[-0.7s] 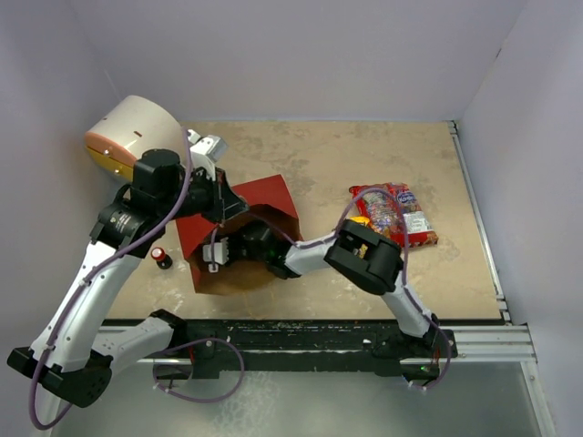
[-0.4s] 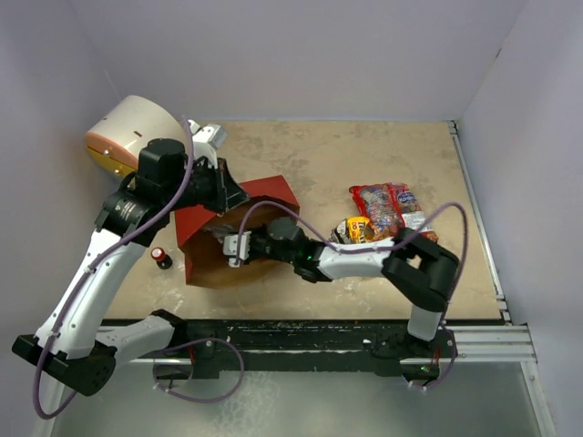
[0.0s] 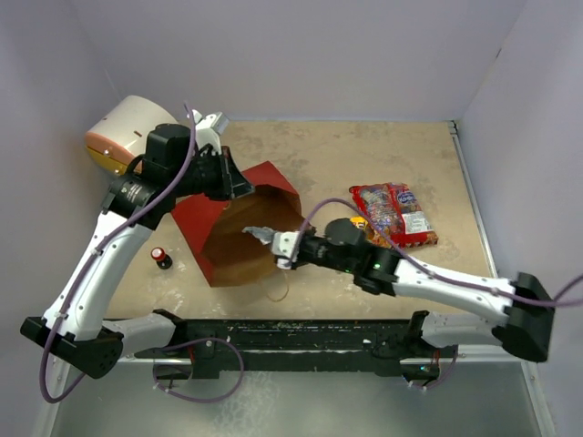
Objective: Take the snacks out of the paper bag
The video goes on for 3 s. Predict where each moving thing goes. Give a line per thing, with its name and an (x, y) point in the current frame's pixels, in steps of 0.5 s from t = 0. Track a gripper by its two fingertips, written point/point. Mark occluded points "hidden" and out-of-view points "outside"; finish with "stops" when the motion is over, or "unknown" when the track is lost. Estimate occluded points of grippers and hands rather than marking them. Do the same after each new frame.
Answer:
red paper bag: (236, 225) (254, 229) (242, 216) (216, 212) (202, 213) stops
small silver snack packet: (260, 235) (355, 153) hidden (311, 222) (299, 254) (308, 271) (322, 277)
robot's left gripper: (254, 188)/(254, 188) (258, 170)/(258, 170) (221, 169)/(222, 168) (173, 175)/(177, 173) (148, 191)/(175, 177) (146, 178)/(182, 164) (170, 162)/(206, 169)
robot's right gripper: (271, 238)/(271, 238) (355, 168)/(355, 168) (339, 190)/(339, 190) (316, 228)/(316, 228) (301, 263)/(301, 263) (305, 273)/(307, 272) (310, 257)/(339, 248)

